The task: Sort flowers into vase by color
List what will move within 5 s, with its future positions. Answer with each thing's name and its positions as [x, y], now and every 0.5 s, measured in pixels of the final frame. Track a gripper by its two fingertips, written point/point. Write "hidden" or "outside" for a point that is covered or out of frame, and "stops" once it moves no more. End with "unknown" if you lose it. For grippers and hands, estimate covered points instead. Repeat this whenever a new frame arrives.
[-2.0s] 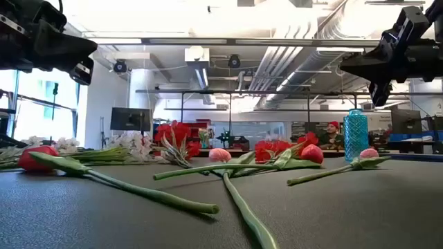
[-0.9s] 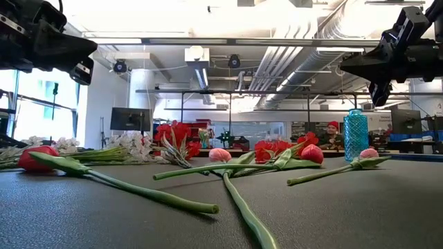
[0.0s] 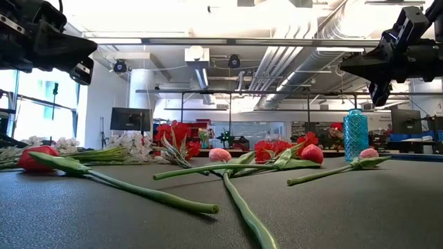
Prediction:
pink tulip: [346, 167] [346, 167] [346, 167] [346, 167] [346, 167] [346, 167] [346, 167] [346, 168] [345, 168] [353, 167] [380, 154]
left gripper: [97, 44]/[96, 48] [97, 44]/[96, 48] [102, 45]/[102, 48] [109, 36]/[109, 40] [108, 43]/[108, 47] [108, 50]/[108, 53] [108, 57]/[108, 60] [108, 63]/[109, 68] [108, 69]/[109, 76] [109, 73]/[110, 81] [111, 73]/[112, 81]
right gripper: [339, 65]/[340, 68] [339, 65]/[340, 68] [339, 65]/[340, 68] [337, 64]/[338, 67] [351, 88]/[353, 90] [365, 112]/[368, 113] [379, 136]/[383, 136] [371, 144]/[381, 146] [363, 152]/[380, 156] [360, 158]/[378, 162] [352, 139]/[358, 141]

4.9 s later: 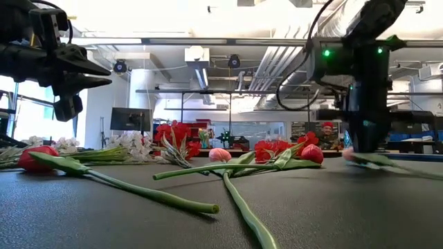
pink tulip: [388, 164] [352, 112] [352, 80] [353, 47] [348, 45] [343, 64] [342, 79] [344, 90] [344, 94] stops
left gripper: [111, 73]/[112, 82] [111, 73]/[113, 81] [115, 67]/[116, 74] [119, 62]/[119, 67] [121, 61]/[121, 64] [121, 61]/[121, 64] [121, 61]/[121, 64] [120, 58]/[120, 63] [120, 58]/[120, 63] [125, 44]/[125, 49] [143, 60]/[142, 68]
right gripper: [361, 156]/[367, 158] [316, 71]/[321, 74] [329, 43]/[334, 46] [342, 15]/[347, 18] [342, 12]/[346, 13] [332, 23]/[337, 25] [328, 35]/[332, 36] [329, 49]/[338, 50] [330, 37]/[343, 46] [321, 41]/[336, 49] [329, 61]/[345, 68]

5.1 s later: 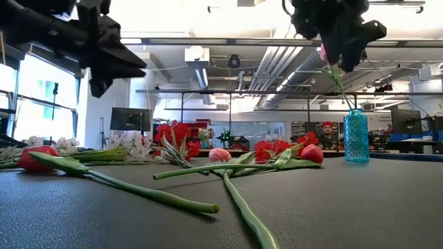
pink tulip: [231, 186] [231, 186] [231, 186] [231, 186] [231, 187] [181, 187] [228, 84] [231, 55] [238, 35] [255, 30] [259, 28]
red tulip: [100, 177] [100, 177] [100, 177] [100, 177] [100, 177] [39, 173] stops
red tulip: [251, 165] [251, 165] [251, 165] [251, 165] [251, 165] [251, 167] [312, 176] stops
left gripper: [147, 65]/[146, 74] [181, 87]/[175, 97] [214, 109]/[205, 119] [237, 133]/[223, 142] [242, 159]/[225, 165] [237, 158]/[232, 161] [257, 57]/[254, 61] [255, 21]/[253, 23] [255, 0]/[254, 0] [260, 0]/[259, 0] [262, 0]/[262, 0]
right gripper: [332, 65]/[348, 72] [315, 57]/[333, 63] [299, 48]/[318, 54] [289, 43]/[309, 48] outside outside outside outside [295, 0]/[289, 14] [275, 0]/[269, 13] [260, 2]/[258, 9]

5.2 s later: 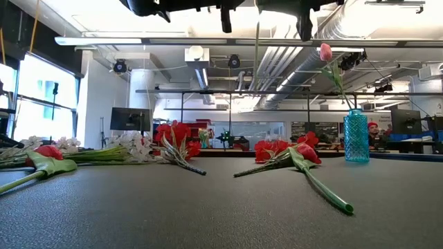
pink tulip: [258, 28] [286, 24] [342, 24] [349, 30] [356, 36] [360, 44] [352, 65] [344, 86] [345, 92] stops
left gripper: [263, 0]/[263, 0] [265, 0]/[267, 0] [263, 0]/[264, 12] [264, 1]/[263, 14] [265, 2]/[262, 17] [265, 5]/[261, 21] [262, 16]/[258, 31] [260, 27]/[255, 42] [253, 45]/[248, 59] [234, 62]/[226, 74] [207, 70]/[198, 81]
right gripper: [256, 3]/[257, 7] [282, 3]/[284, 7] [340, 8]/[343, 10] [347, 13]/[351, 14] [354, 17]/[358, 19] [358, 23]/[363, 24] [351, 32]/[359, 35] [343, 42]/[355, 46] [343, 24]/[356, 30] outside outside

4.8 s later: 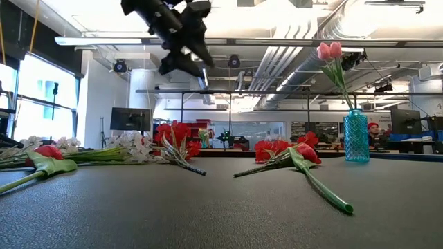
red tulip: [38, 172] [38, 172] [38, 172] [38, 172] [38, 172] [38, 172] [38, 172] [55, 172] stops
bunch of red flowers: [178, 147] [178, 147] [178, 147] [178, 147] [177, 148] [177, 149] [177, 149] [211, 133] [222, 108] [233, 51] [250, 13]
bunch of white flowers: [116, 150] [116, 150] [116, 150] [116, 150] [116, 150] [116, 152] [118, 152] [144, 152] [150, 152] stops
left gripper: [213, 66]/[204, 77] [198, 77]/[189, 87] [193, 83]/[184, 92] [184, 111]/[171, 119] [182, 132]/[165, 140] [184, 151]/[163, 154] [184, 157]/[174, 157] [215, 133]/[209, 134] [227, 107]/[224, 109] [238, 43]/[236, 46] [252, 2]/[251, 3]
right gripper: outside outside [304, 12]/[309, 21] [305, 34]/[311, 46] [300, 37]/[307, 52] [300, 38]/[306, 54] [301, 37]/[307, 54] [301, 36]/[307, 53] [299, 33]/[306, 51] [285, 13]/[284, 32] [265, 0]/[260, 21]

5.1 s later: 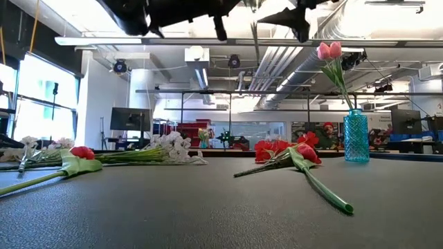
bunch of red flowers: [254, 10] [255, 12] [280, 11] [325, 24] [352, 33] [362, 33] [364, 38] [356, 53] [352, 60] [353, 66] [355, 71]
left gripper: [255, 0]/[254, 0] [258, 0]/[258, 0] [261, 0]/[262, 9] [263, 8]/[261, 28] [262, 13]/[260, 32] [260, 21]/[257, 37] [258, 30]/[254, 45] [254, 36]/[250, 49] [253, 37]/[249, 51] stops
right gripper: [262, 0]/[256, 21] [251, 0]/[251, 4] [273, 1]/[274, 6] [321, 15]/[324, 19] [348, 22]/[352, 24] [360, 28]/[364, 29] [363, 31]/[367, 32] [353, 41]/[358, 42] [346, 44]/[352, 46] [342, 41]/[354, 45] [339, 38]/[356, 44]

